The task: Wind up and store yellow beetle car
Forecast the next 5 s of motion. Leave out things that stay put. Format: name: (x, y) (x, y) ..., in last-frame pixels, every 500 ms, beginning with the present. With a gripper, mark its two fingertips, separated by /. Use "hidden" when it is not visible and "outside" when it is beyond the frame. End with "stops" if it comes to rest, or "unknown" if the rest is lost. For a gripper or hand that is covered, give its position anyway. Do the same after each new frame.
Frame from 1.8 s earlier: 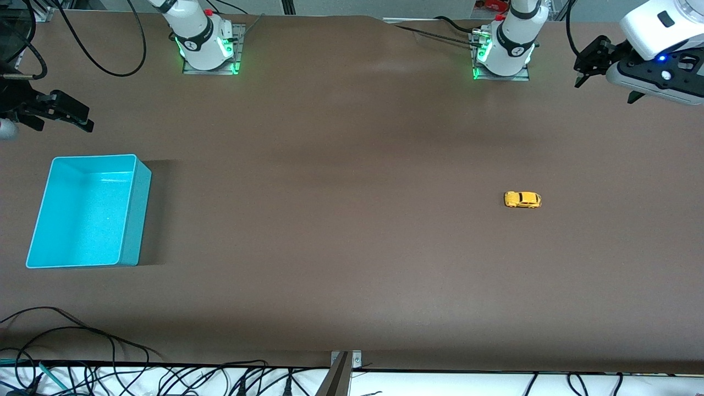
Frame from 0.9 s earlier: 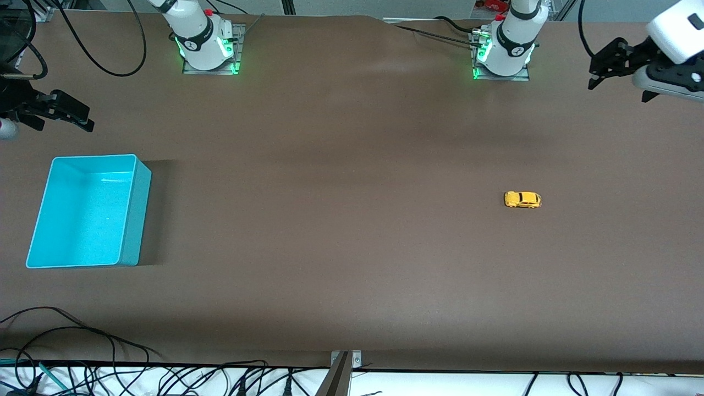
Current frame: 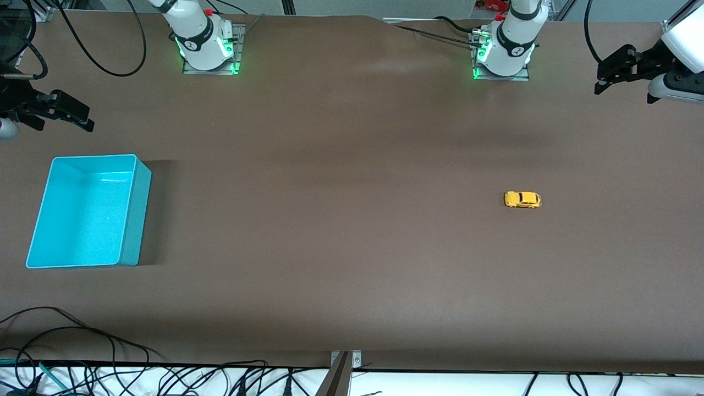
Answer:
robot's left gripper: (598, 89)/(646, 97) (598, 89)/(646, 98) (598, 89)/(646, 98) (598, 89)/(646, 98) (602, 92)/(650, 100) (581, 118)/(623, 125) (551, 150)/(586, 155) (533, 164)/(565, 169) (528, 164)/(554, 180) (528, 166)/(542, 192) (528, 177)/(532, 204)

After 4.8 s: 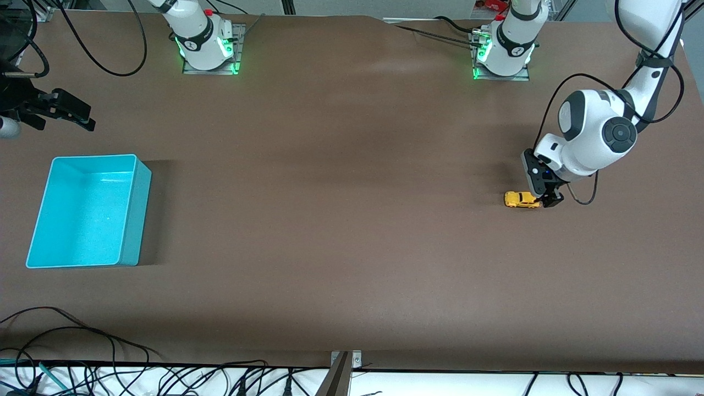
yellow beetle toy car: (523, 199) (523, 199) (523, 199) (523, 197) (523, 197) (528, 197) (541, 198) (554, 198) (559, 198) (544, 197) (491, 196)
robot's left gripper: (529, 172)/(537, 200) (526, 180)/(526, 206) (527, 184)/(528, 205) (527, 190)/(528, 202) (527, 190)/(528, 202) (532, 191)/(533, 202) (546, 191)/(547, 202) (560, 190)/(562, 202) (565, 190)/(567, 202) (567, 190)/(570, 215) (567, 189)/(571, 216)

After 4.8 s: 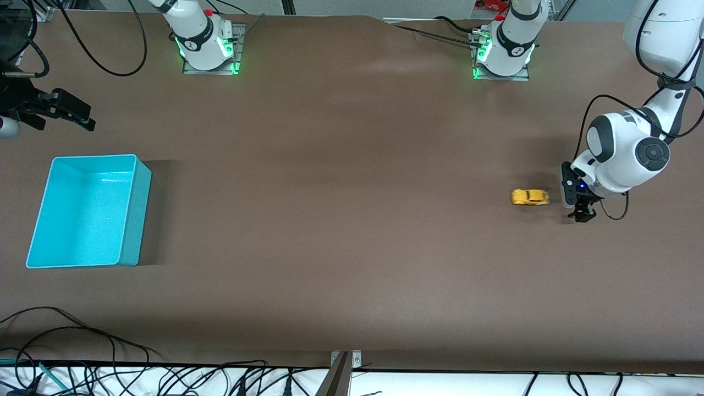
yellow beetle toy car: (530, 197) (445, 196) (339, 194) (288, 192) (251, 191) stops
robot's left gripper: (567, 189)/(571, 216) (568, 189)/(571, 216) (576, 191)/(581, 219) (594, 187)/(602, 216) (611, 166)/(621, 197) (624, 132)/(646, 165) (630, 86)/(670, 114) (606, 76)/(652, 90) (601, 74)/(647, 85) (596, 75)/(643, 86) (580, 72)/(627, 85)
robot's right gripper: (45, 126)/(91, 126) (45, 126)/(91, 126) (45, 126)/(91, 126) (46, 126)/(92, 126) (49, 126)/(94, 127) (101, 147)/(135, 161) (166, 168)/(188, 195) (219, 181)/(228, 211) (239, 179)/(240, 208) (252, 172)/(252, 199) (254, 180)/(254, 193)

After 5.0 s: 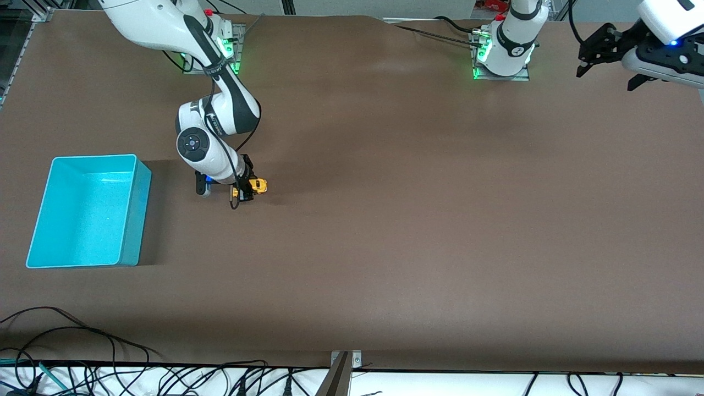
yellow beetle toy car: (250, 188) (246, 189) (214, 198) (140, 191) (97, 188) (93, 191) (106, 195) stops
robot's right gripper: (254, 180)/(254, 193) (250, 180)/(251, 192) (217, 189)/(219, 203) (135, 180)/(144, 192) (82, 177)/(95, 182) (87, 183)/(99, 186) (77, 184)/(103, 189) (17, 167)/(54, 175) (4, 160)/(48, 164) (35, 161)/(77, 163) (50, 151)/(93, 151)

